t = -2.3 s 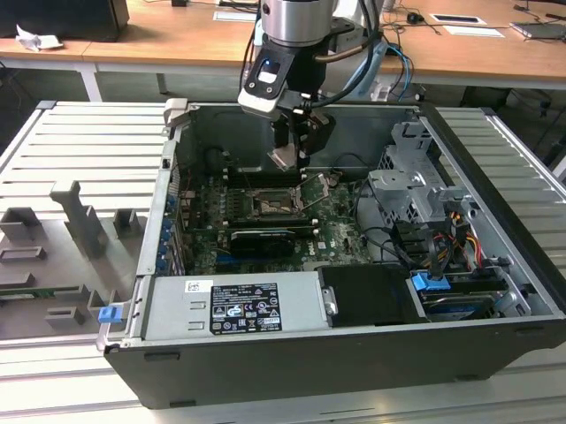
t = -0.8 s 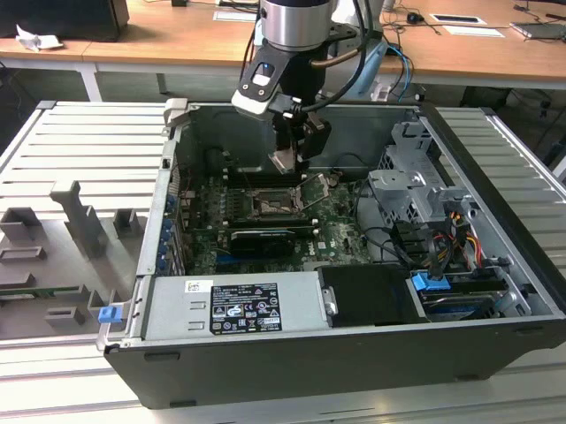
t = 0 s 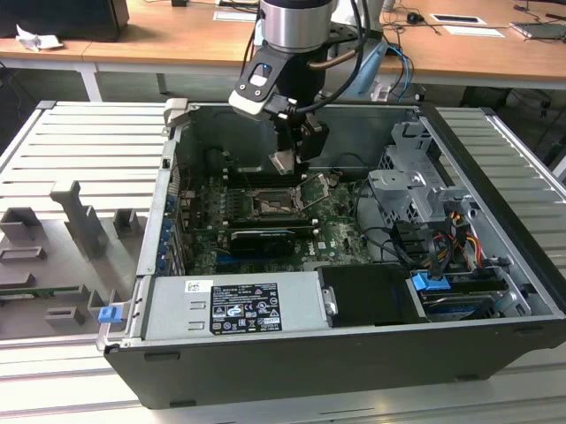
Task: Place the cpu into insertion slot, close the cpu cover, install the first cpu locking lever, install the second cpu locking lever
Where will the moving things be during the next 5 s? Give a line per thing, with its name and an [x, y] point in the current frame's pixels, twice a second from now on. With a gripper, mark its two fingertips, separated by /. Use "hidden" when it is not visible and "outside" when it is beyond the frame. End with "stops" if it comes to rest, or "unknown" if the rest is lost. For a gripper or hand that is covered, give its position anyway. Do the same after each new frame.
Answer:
silver CPU chip: [287, 162] [286, 162] [286, 163] [286, 164] [286, 165] [286, 166] [285, 168] [285, 169] stops
gripper: [298, 174]/[285, 156] [298, 175]/[285, 156] [298, 176]/[285, 157] [298, 177]/[285, 158] [297, 178]/[285, 159] [297, 179]/[285, 161] [296, 180]/[284, 162] [296, 182]/[285, 163] [295, 183]/[286, 164] stops

